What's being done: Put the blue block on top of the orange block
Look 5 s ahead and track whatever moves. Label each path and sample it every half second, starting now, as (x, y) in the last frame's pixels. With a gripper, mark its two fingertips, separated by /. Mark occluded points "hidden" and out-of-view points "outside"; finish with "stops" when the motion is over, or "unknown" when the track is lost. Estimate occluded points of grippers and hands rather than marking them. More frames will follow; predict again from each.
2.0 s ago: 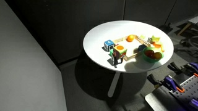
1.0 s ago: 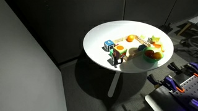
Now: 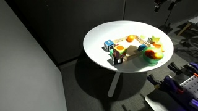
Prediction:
gripper: (169, 11)/(157, 12) (169, 16)/(157, 19) (169, 18)/(157, 22) (168, 20)/(156, 23) (165, 25)/(154, 28) (161, 27)/(151, 31) (159, 32)/(150, 35) (156, 36)/(148, 39) (151, 39)/(143, 42) (147, 42)/(139, 44) (145, 43)/(138, 45)

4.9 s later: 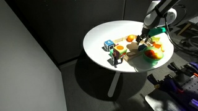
blue block: (142, 48) (142, 48) (142, 48) (143, 47) (144, 44) (145, 41) (149, 37) (153, 35) (157, 35) (158, 37) (158, 39)
gripper: (145, 43)/(138, 45) (145, 43)/(138, 46) (145, 45)/(138, 47) (144, 46)/(139, 48) (144, 45)/(139, 46) (146, 40)/(141, 41) (151, 35)/(145, 36) (156, 32)/(150, 33) (160, 33)/(153, 34) (161, 35)/(155, 36) (161, 37)/(155, 38)

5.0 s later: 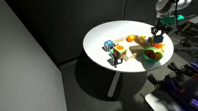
gripper: (161, 37)/(155, 38) (160, 37)/(154, 38) (159, 37)/(153, 38) (160, 36)/(154, 37) (161, 37)/(155, 38) (163, 36)/(153, 38) (162, 34)/(152, 36) (160, 32)/(151, 34) (159, 32)/(150, 35) (161, 34)/(152, 37) (166, 34)/(157, 37)

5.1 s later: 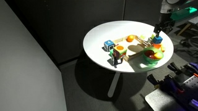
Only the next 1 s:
gripper: (167, 34)/(157, 37) (176, 32)/(166, 36) (180, 30)/(170, 35)

